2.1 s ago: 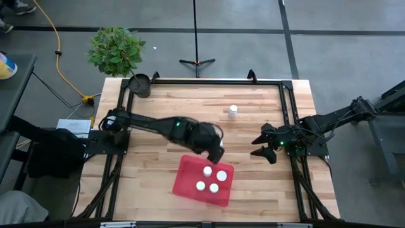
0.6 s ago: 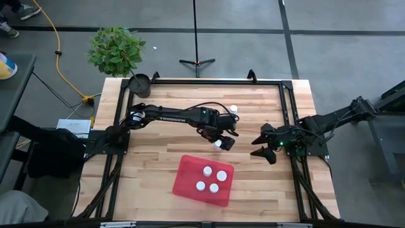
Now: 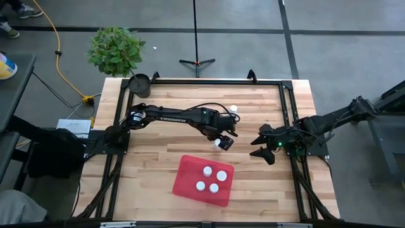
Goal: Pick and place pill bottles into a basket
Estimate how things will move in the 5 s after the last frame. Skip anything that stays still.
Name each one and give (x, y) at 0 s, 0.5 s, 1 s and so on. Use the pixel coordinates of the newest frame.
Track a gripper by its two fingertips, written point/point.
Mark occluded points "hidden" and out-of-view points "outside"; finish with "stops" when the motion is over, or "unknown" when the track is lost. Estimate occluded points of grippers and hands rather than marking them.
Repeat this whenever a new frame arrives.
robot's left gripper: (213, 136)/(224, 144) (216, 135)/(226, 145) (216, 137)/(224, 148) (214, 139)/(221, 151) (216, 138)/(224, 150) (215, 140)/(222, 152) (216, 140)/(223, 151) (217, 142)/(221, 149) (218, 135)/(222, 142) (215, 128)/(219, 135) (198, 132)/(201, 139)

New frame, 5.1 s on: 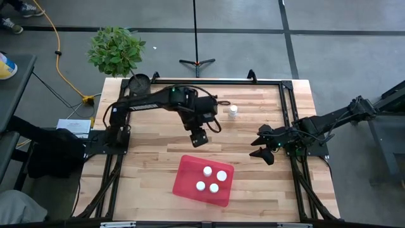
white pill bottle: hidden hidden hidden (218, 183) (223, 185) (225, 187) (223, 191) (222, 196) (222, 197) (222, 199) hidden
robot's left gripper: (198, 133)/(201, 141) (193, 153)/(195, 163) (193, 161)/(195, 172) (212, 176)/(214, 186) (222, 179)/(223, 189) (224, 182)/(225, 192) (223, 185)/(224, 195) (220, 190)/(220, 200) (220, 190)/(220, 199) (224, 191)/(224, 202) (224, 190)/(224, 201)

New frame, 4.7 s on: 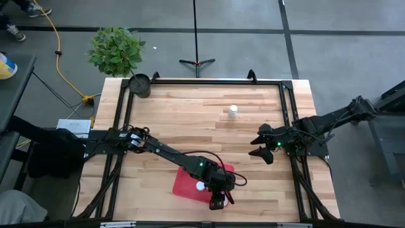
robot's left gripper: (224, 191)/(224, 202) (225, 189)/(226, 200) (241, 161)/(242, 173) (228, 135)/(231, 146) (217, 105)/(222, 116) (190, 89)/(195, 101) (152, 73)/(158, 85) (128, 68)/(132, 80) (125, 83)/(126, 94) (135, 104)/(132, 114) (142, 112)/(139, 122)
robot's right gripper: (249, 154)/(250, 144) (249, 154)/(250, 145) (249, 155)/(250, 145) (251, 157)/(251, 148) (253, 159)/(252, 149) (253, 156)/(252, 146) (251, 154)/(251, 144) (249, 150)/(249, 141) (248, 148)/(249, 140) (247, 144)/(249, 136) (258, 119)/(262, 109)

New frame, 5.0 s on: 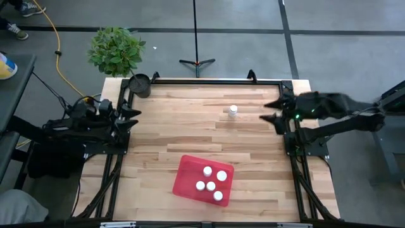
robot's left gripper: (142, 112)/(139, 122) (152, 118)/(148, 127) (159, 128)/(157, 136) (159, 121)/(160, 131) (159, 125)/(159, 127) (159, 125)/(159, 127) (159, 125)/(159, 127) (159, 125)/(159, 127) (159, 126)/(159, 127) (160, 126)/(161, 129) (161, 127)/(161, 130)
robot's right gripper: (258, 119)/(262, 109) (263, 94)/(269, 83) (245, 95)/(249, 85) (236, 96)/(239, 87) (236, 95)/(240, 86) (233, 102)/(238, 93) (232, 102)/(239, 95) (230, 102)/(238, 97) (228, 109)/(236, 104) stops

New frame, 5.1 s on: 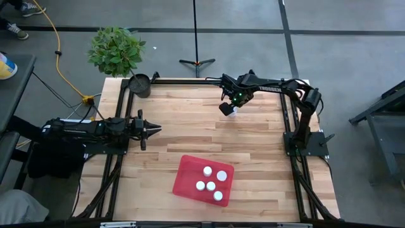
white pill bottle: (233, 111) (233, 111) (233, 111) (232, 113) hidden hidden (199, 146) (196, 161) (192, 161) hidden hidden
robot's right gripper: (228, 112)/(236, 107) (228, 112)/(236, 107) (228, 113)/(235, 108) (229, 113)/(233, 110) (227, 119)/(230, 116) (210, 113)/(213, 108) (202, 144)/(202, 137) (198, 163)/(200, 157) (188, 159)/(188, 153) (198, 167)/(199, 161) (189, 172)/(191, 166)

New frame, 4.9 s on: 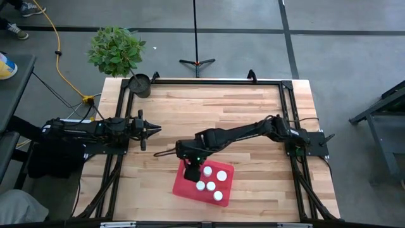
robot's right gripper: (189, 172)/(191, 166) (189, 173)/(190, 168) (191, 172)/(193, 167) (194, 171)/(196, 165) (193, 170)/(195, 161) (189, 168)/(192, 157) (194, 166)/(194, 153) (206, 156)/(205, 141) (222, 130)/(220, 116) (239, 128)/(236, 116) (252, 143)/(245, 133)

